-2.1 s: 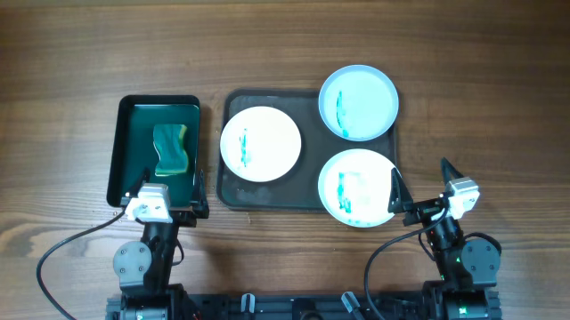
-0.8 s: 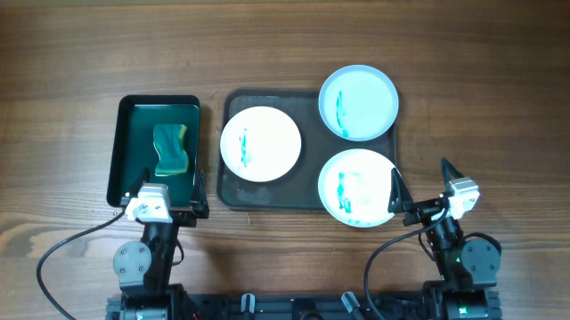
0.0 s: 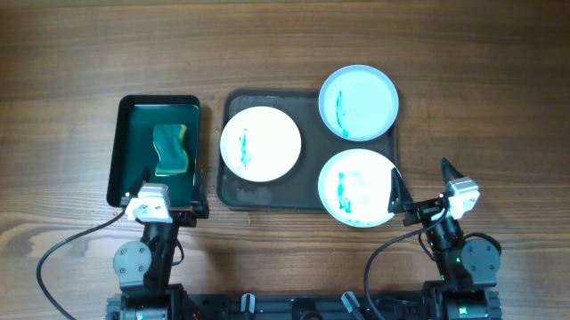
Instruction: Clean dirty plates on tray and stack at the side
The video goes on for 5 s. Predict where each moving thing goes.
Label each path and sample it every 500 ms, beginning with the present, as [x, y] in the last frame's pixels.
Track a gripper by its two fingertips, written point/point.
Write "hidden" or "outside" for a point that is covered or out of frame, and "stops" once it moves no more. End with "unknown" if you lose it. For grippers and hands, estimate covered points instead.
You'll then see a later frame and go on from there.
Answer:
green and yellow sponge: [171, 149] [171, 149] [171, 149] [171, 149] [171, 149] [171, 149] [171, 149] [171, 149] [171, 147] [169, 136] [190, 132]
robot's left gripper: [149, 169]/[197, 172] [149, 169]/[197, 172] [148, 168]/[197, 171] [149, 140]/[199, 148] [165, 137]/[207, 131] [145, 148]/[187, 132] [136, 156]/[179, 137] [134, 152]/[178, 135] [153, 150]/[180, 144] [171, 148]/[177, 147] [175, 107]/[175, 107]
robot's right gripper: [395, 169]/[440, 160] [395, 169]/[440, 160] [397, 167]/[444, 156] [393, 154]/[443, 133] [374, 139]/[411, 138] [299, 130]/[321, 133] [292, 141]/[300, 142] [297, 144]/[297, 144] stops

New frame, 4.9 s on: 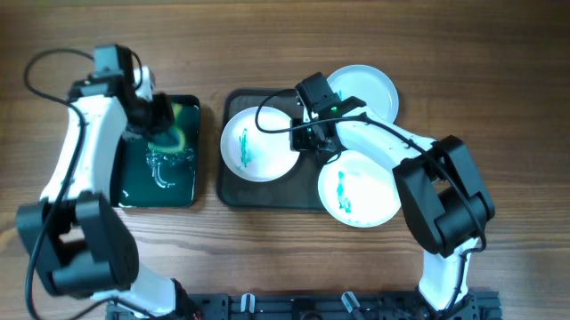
green and yellow sponge: [167, 129] [247, 139] [256, 149] [256, 151] [266, 146] [261, 155] [255, 153] [258, 151] [263, 150] [258, 143] [238, 128]
robot's left gripper: [168, 132]/[169, 132] [249, 134]/[249, 134] [252, 144]/[252, 144] [251, 152]/[251, 152] [244, 151]/[244, 151] [278, 150]/[278, 150] [242, 152]/[242, 152] [267, 149]/[267, 149] [260, 147]/[260, 147] [268, 132]/[268, 132] [242, 133]/[242, 133]

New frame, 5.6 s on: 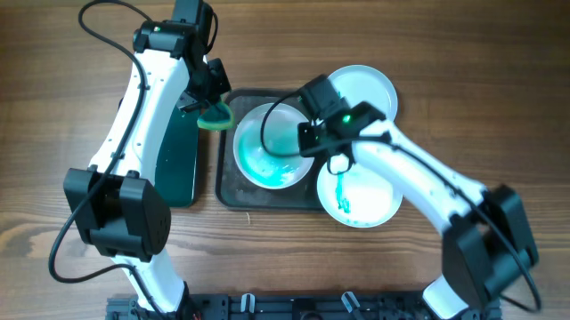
green and yellow sponge: [215, 110] [215, 110] [215, 110] [215, 110] [222, 111] [250, 125] [275, 132] [255, 124] [217, 138] [207, 145] [207, 144]
white plate: [274, 146] [286, 134] [284, 127] [266, 155] [269, 151] [280, 138] [282, 133] [278, 137] [282, 130] [320, 125] [376, 129]
robot's left gripper: [214, 100]/[214, 100] [214, 100]/[214, 100] [214, 100]/[214, 100] [214, 100]/[214, 100] [214, 99]/[215, 99] [255, 119]/[255, 119] [272, 127]/[272, 127] [254, 136]/[254, 136] [199, 132]/[200, 131] stops
robot's right gripper: [313, 142]/[314, 142] [333, 114]/[334, 114] [326, 115]/[326, 115] [296, 158]/[307, 159] [300, 144]/[300, 144] [318, 145]/[318, 145] [320, 143]/[320, 143] [317, 142]/[318, 142] [319, 129]/[320, 129] [331, 98]/[331, 97] [347, 124]/[348, 124]

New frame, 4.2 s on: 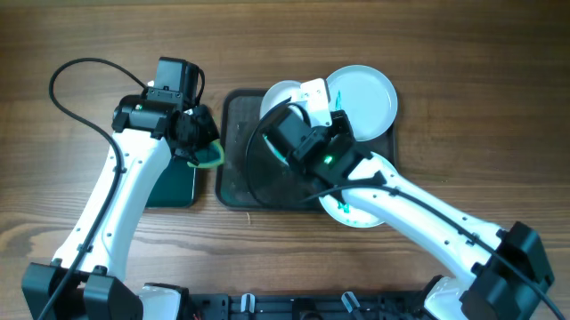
green and yellow sponge: [207, 146] [207, 144] [207, 143] [208, 142] [208, 142] [208, 143] [208, 144] [208, 144] [220, 143] [255, 146] [269, 150]
white plate: [287, 123] [343, 126] [398, 130] [438, 133] [444, 135] stops
white plate: [360, 188] [360, 188] [360, 188] [360, 188] [360, 188] [357, 188] [338, 188] [311, 176] [285, 160] [270, 148] [267, 147]
robot's left gripper: [200, 137]/[200, 137] [200, 135]/[200, 135] [201, 133]/[201, 133] [201, 132]/[201, 132] [201, 131]/[202, 131] [201, 132]/[201, 132] [201, 134]/[201, 134] [201, 134]/[201, 134] [201, 134]/[201, 134] [257, 149]/[257, 149] [286, 151]/[286, 151]
robot's right gripper: [331, 114]/[331, 114] [329, 96]/[329, 96] [434, 122]/[434, 122] [480, 156]/[480, 157] [429, 158]/[444, 168] [393, 193]/[402, 196] [363, 181]/[363, 181] [321, 152]/[328, 153] [318, 157]/[319, 157] [306, 155]/[307, 155] [305, 154]/[306, 154]

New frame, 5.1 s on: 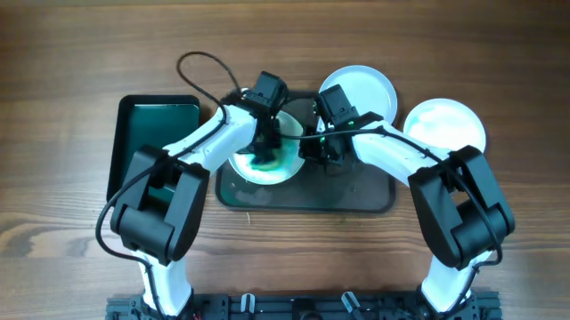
green and yellow sponge: [265, 148] [280, 156] [271, 135] [271, 161] [250, 137] [228, 121] [224, 119] [224, 119] [224, 119] [241, 127] [258, 136]
white plate: [266, 147] [268, 149] [265, 148] [264, 160] [266, 150] [288, 149] [303, 115] [313, 97] [281, 155] [282, 150] [282, 145]
robot's left gripper: [265, 147]/[265, 147] [287, 157]/[287, 157] [256, 131]/[256, 131] [260, 157]/[260, 157] [250, 133]/[250, 133] [223, 112]/[223, 112] [222, 112]/[222, 112] [222, 112]/[222, 112] [222, 112]/[222, 112] [222, 112]/[222, 112] [242, 113]/[242, 113]
robot's right gripper: [304, 155]/[304, 155] [304, 157]/[305, 157] [303, 154]/[303, 155] [301, 160]/[301, 160] [304, 156]/[304, 156] [324, 159]/[325, 159] [352, 127]/[352, 127] [346, 109]/[347, 109] [320, 155]/[321, 155] [315, 148]/[327, 146] [319, 153]/[319, 153]

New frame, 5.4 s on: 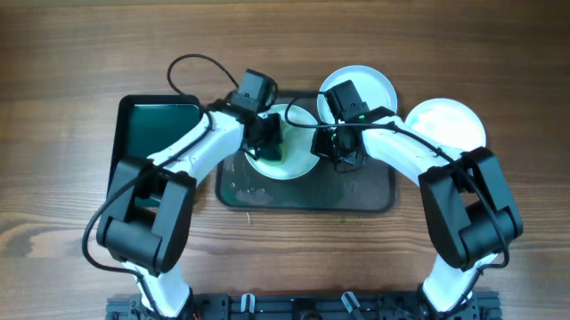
green and yellow sponge: [272, 142] [266, 130] [291, 149] [258, 132] [239, 122] stops
white plate: [282, 141] [282, 140] [281, 144] [298, 148] [331, 125] [327, 112] [386, 117] [435, 128] [443, 133] stops
robot's left gripper: [272, 137]/[273, 137] [260, 122]/[260, 122] [290, 144]/[290, 144] [239, 117]/[239, 117] stops
robot's right gripper: [318, 153]/[319, 153] [318, 153]/[318, 153] [317, 154]/[318, 154] [323, 165]/[323, 165] [369, 129]/[369, 129] [352, 114]/[352, 114] [403, 130]/[404, 130] [495, 142]/[496, 142] [422, 102]/[440, 111] [389, 98]/[399, 99] [393, 99]/[394, 99]

